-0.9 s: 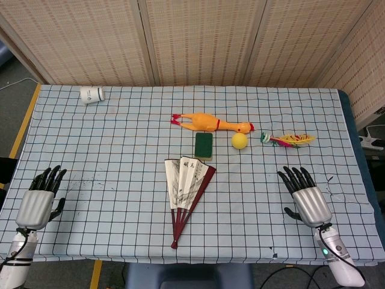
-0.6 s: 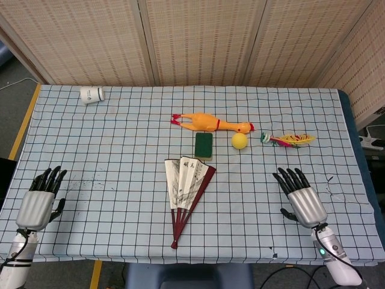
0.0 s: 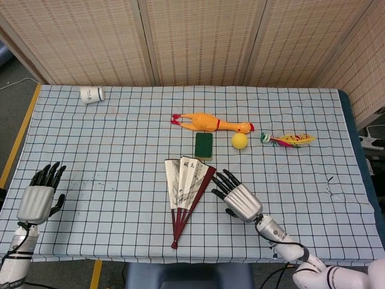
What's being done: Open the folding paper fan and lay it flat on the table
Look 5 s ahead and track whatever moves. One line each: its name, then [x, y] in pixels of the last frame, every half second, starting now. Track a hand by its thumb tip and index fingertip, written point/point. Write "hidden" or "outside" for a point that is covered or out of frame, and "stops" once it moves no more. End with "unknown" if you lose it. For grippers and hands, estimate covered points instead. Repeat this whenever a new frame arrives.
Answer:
folding paper fan: [187, 189] [187, 189] [187, 189] [185, 189] [180, 188] [154, 180] [130, 172] [120, 170] [115, 170] [116, 168] [121, 165]
left robot hand: [63, 195]/[65, 167] [59, 192]/[61, 164] [57, 191]/[58, 162] [56, 190]/[57, 161] [60, 191]/[62, 162] [66, 191]/[69, 166] [77, 193]/[78, 164] [98, 196]/[98, 164] [105, 188]/[105, 159] [92, 190]/[104, 164] [90, 188]/[100, 168]
right robot hand: [227, 210]/[212, 191] [212, 205]/[198, 189] [204, 202]/[193, 189] [196, 199]/[186, 188] [188, 196]/[180, 186] [172, 182]/[167, 175] [156, 169]/[152, 164] [146, 166]/[143, 160] [141, 165]/[138, 160] [143, 165]/[140, 160] [150, 161]/[147, 156]

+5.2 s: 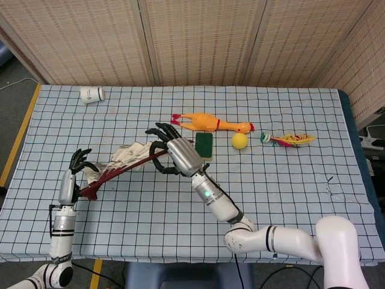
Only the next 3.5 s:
folding paper fan: [123, 163] [134, 157] [146, 152] [156, 149] [167, 154] [181, 162] [194, 170] [194, 170]
left robot hand: [90, 187]/[98, 170] [90, 184]/[93, 169] [82, 182]/[84, 166] [79, 182]/[81, 165] [80, 183]/[80, 163] [83, 182]/[77, 156] [80, 184]/[74, 156] [68, 191]/[69, 162]
right robot hand: [154, 159]/[151, 154] [173, 157]/[169, 151] [190, 155]/[186, 150] [203, 159]/[200, 153] [217, 163]/[214, 155] [230, 176]/[223, 159] [255, 192]/[238, 161] [285, 188]/[279, 153]

